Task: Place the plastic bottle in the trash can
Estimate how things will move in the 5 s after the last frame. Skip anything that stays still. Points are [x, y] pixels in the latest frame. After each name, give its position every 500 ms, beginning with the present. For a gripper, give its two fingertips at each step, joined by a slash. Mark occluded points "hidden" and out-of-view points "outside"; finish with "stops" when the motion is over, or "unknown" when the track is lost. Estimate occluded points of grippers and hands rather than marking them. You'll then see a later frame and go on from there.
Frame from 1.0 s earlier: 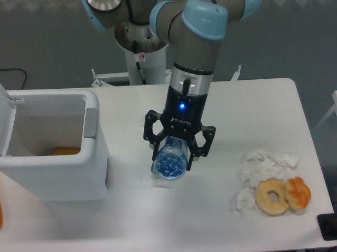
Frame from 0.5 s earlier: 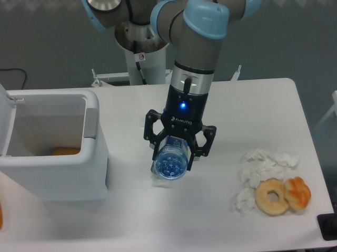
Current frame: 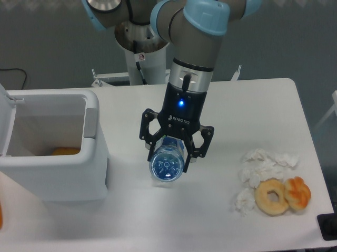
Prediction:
blue plastic bottle: [169, 154] [157, 151] [136, 124] [101, 117] [65, 109] [36, 106] [29, 111] [27, 114] [28, 117] [30, 119] [35, 132]
gripper: [184, 169]/[154, 160] [177, 164]/[144, 155] [153, 132]/[116, 119] [114, 108]/[76, 93] [68, 106]/[33, 88] [44, 115]/[12, 95] [34, 123]/[4, 102] [32, 126]/[3, 105] [37, 129]/[9, 109] [39, 132]/[11, 111] [43, 134]/[15, 113]

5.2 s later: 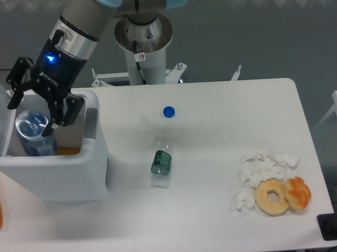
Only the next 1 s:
blue plastic bottle: [36, 137] [48, 149] [59, 160]
gripper: [44, 133]/[15, 111] [50, 133]/[16, 107] [117, 137]/[78, 121]

